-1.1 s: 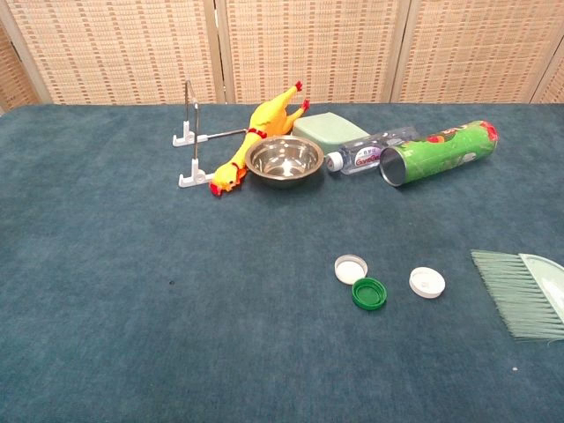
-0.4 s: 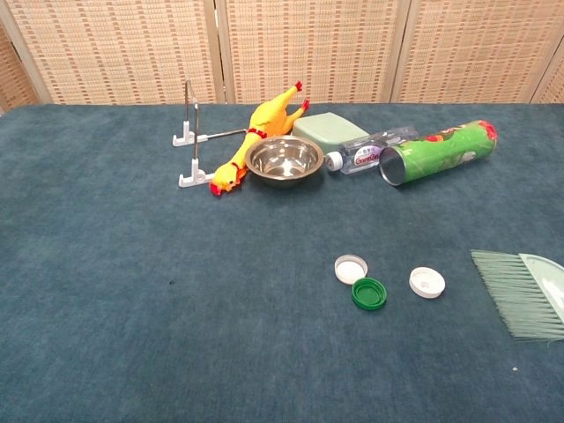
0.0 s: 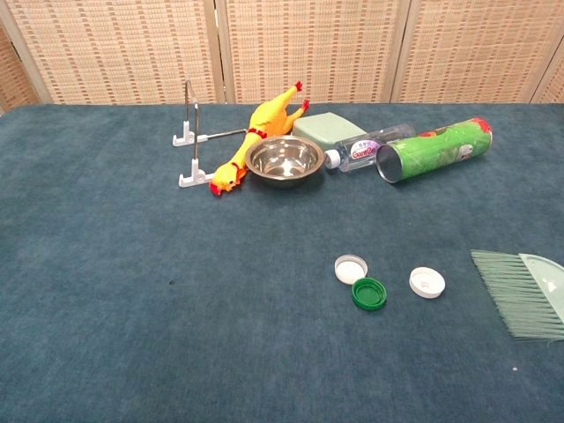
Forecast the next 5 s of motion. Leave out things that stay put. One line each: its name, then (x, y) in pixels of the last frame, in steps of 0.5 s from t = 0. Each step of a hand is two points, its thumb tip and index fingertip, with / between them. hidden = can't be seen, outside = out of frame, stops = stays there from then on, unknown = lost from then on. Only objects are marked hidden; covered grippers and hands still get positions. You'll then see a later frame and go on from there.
mint green hand broom: (541, 295) (541, 295) (541, 295) (539, 295) (537, 286) (530, 251) (457, 236) (379, 251) (382, 262) (439, 255) (501, 244)
translucent white bottle cap: (351, 270) (351, 270) (351, 270) (351, 270) (351, 270) (351, 270) (351, 270) hidden hidden hidden (372, 247)
solid white bottle cap: (426, 283) (426, 283) (426, 283) (426, 283) (426, 283) (426, 283) (426, 283) (426, 283) (431, 283) (443, 283) hidden
silver robot hand: outside outside outside outside outside outside (492, 134)/(494, 187) (375, 130)/(394, 173) (358, 151)/(387, 180) (408, 147)/(439, 177) (471, 140)/(501, 171)

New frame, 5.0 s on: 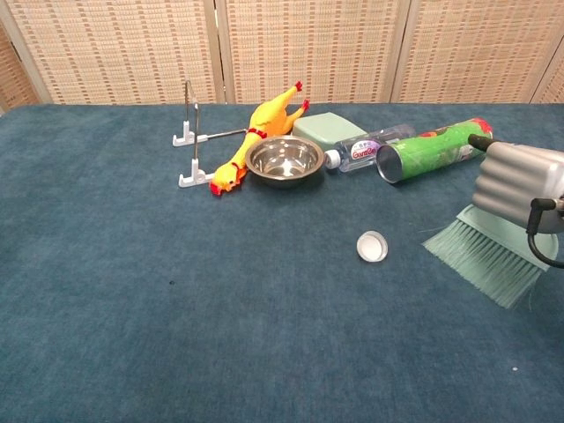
mint green hand broom: (501, 244) (550, 225) (530, 195) (400, 216) (385, 220) (447, 205) (521, 189) (512, 182) (463, 201) (505, 204) (546, 197)
translucent white bottle cap: (372, 247) (364, 252) (363, 252) hidden hidden (409, 241) (457, 234) (457, 234) hidden hidden (516, 209)
silver robot hand: (471, 140)/(501, 171) (542, 120)/(559, 154) (545, 85)/(556, 129) (395, 105)/(414, 141) (364, 117)/(386, 148) (417, 106)/(442, 138) (499, 85)/(524, 120) (509, 75)/(532, 110) (447, 98)/(474, 129) (485, 105)/(509, 139) (550, 91)/(561, 131)

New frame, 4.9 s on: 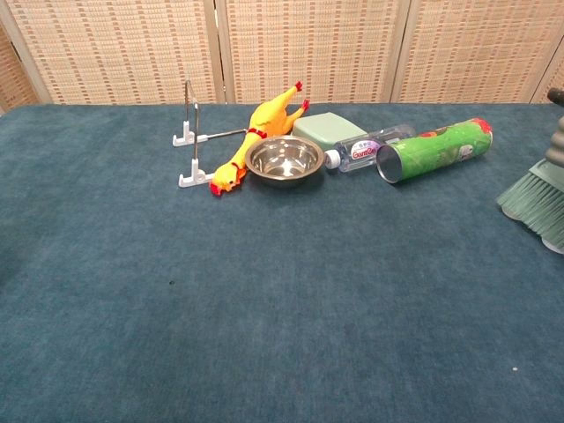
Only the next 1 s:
mint green hand broom: (553, 199) (526, 192) (425, 261)
silver robot hand: (551, 94)/(562, 132) (546, 83)/(555, 129) (452, 158)/(459, 204)

